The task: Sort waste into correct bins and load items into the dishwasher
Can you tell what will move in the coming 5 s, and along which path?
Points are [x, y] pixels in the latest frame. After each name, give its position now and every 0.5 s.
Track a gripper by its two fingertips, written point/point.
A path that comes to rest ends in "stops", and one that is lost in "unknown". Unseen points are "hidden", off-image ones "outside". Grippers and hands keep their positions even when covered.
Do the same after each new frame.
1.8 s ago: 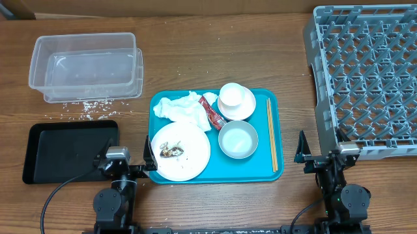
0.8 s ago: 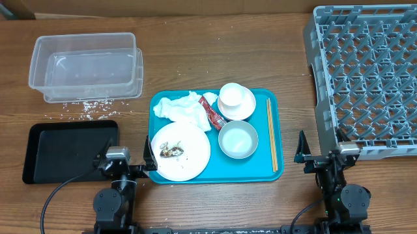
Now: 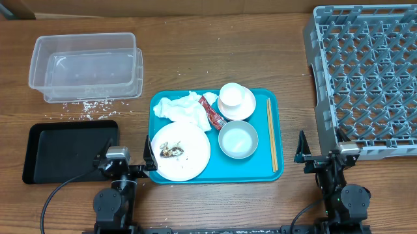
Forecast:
large white napkin: [182, 110] [182, 110] [182, 110] [182, 110] [182, 110] [182, 110] [182, 110] [182, 110] [186, 101] [166, 70] [111, 52]
robot's left gripper: [113, 138]/[147, 137] [113, 138]/[147, 137] [138, 130]/[164, 139] [137, 136]/[166, 142] [150, 89]/[180, 93] [155, 92]/[186, 90] [157, 110]/[187, 108] [168, 116]/[182, 115] [175, 100]/[175, 100] [158, 59]/[159, 59] [80, 51]/[92, 45]

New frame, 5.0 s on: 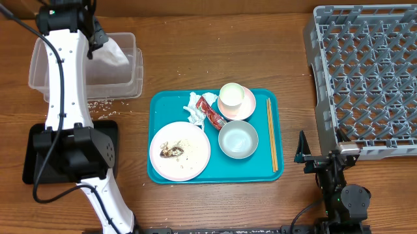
large white napkin: [111, 52] [105, 75] stops
small crumpled white napkin: [199, 109] [199, 109] [199, 109] [200, 109] [200, 109] [174, 104] [115, 82] [82, 73] [90, 83] stops
red wrapper: [212, 113] [212, 113] [211, 116] [210, 118] stops
robot's left gripper: [80, 51]/[92, 45] [112, 66]/[135, 54] [187, 94]/[201, 92] [182, 108]/[192, 106] [189, 113]/[189, 113] [170, 95]/[170, 95] [128, 57]/[128, 57] [59, 68]/[85, 45] [124, 67]/[143, 57] [176, 85]/[196, 82] [188, 110]/[205, 104]

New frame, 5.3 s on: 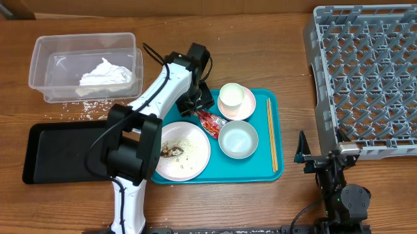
red wrapper: [208, 121] [207, 124] [182, 90] [122, 60] [109, 63] [108, 68] stops
robot's left gripper: [192, 115]/[207, 108] [199, 111]/[200, 111] [172, 73]/[172, 73] [98, 38]/[101, 36] [78, 62]/[101, 36] [138, 77]/[155, 58] [162, 88]/[191, 79] [175, 124]/[202, 113] [187, 135]/[205, 124] [193, 131]/[207, 122] [194, 135]/[207, 127]

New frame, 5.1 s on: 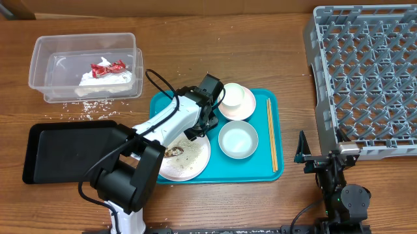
large white plate: [180, 151] [173, 154] [167, 153] [155, 145] [140, 139] [114, 136] [96, 135] [93, 128] [89, 126] [80, 127] [75, 127]
brown food scrap: [171, 152] [164, 153] [157, 155] hidden hidden hidden [85, 148] [84, 149] [78, 155] [75, 159] [75, 159]
white rice: [181, 153] [175, 156] [170, 156] [158, 148] [143, 142] [117, 140] [97, 144] [94, 141] [90, 144] [89, 149] [90, 151]
teal tray: [216, 136] [210, 139] [205, 142] stops
grey bowl: [238, 139] [233, 144] [229, 148] stops
white cup: [232, 96] [228, 100] [225, 103] stops
small pink saucer: [237, 103] [233, 107] [231, 111] stops
wooden chopsticks: [272, 135] [267, 141] [263, 146] stops
robot's left gripper: [195, 134]/[207, 126] [198, 134]/[201, 132] [192, 136]/[192, 136] [191, 130]/[191, 130] [165, 118]/[166, 118] [127, 115]/[127, 115] [114, 108]/[114, 108] [100, 99]/[100, 99] [78, 101]/[78, 101] [65, 101]/[65, 101] [53, 105]/[53, 105]

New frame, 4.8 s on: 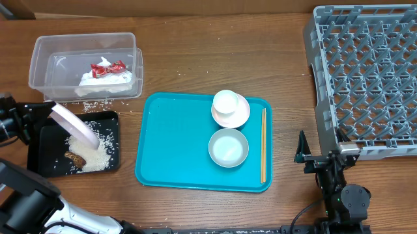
large white plate: [74, 125] [77, 129] [124, 126] [160, 137] [170, 143] stops
robot's left gripper: [55, 104]/[55, 103] [63, 106]/[63, 106] [138, 109]/[138, 109] [193, 128]/[193, 128] [181, 137]/[203, 134] [129, 89]/[157, 78] [70, 91]/[102, 69] stops
robot's right gripper: [302, 132]/[337, 130] [302, 132]/[337, 130] [302, 132]/[337, 130] [302, 132]/[337, 130] [302, 132]/[337, 130] [302, 132]/[337, 130] [290, 136]/[320, 130] [287, 146]/[292, 135] [310, 122]/[327, 117] [271, 120]/[304, 126] [250, 118]/[281, 120]

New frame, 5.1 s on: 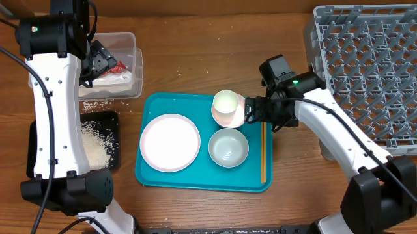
robot's right gripper: [248, 119]/[279, 121] [239, 118]/[263, 119] [208, 151]/[233, 148] [209, 148]/[227, 148] [212, 153]/[222, 152] [219, 144]/[219, 144] [389, 44]/[389, 44] outside outside outside outside

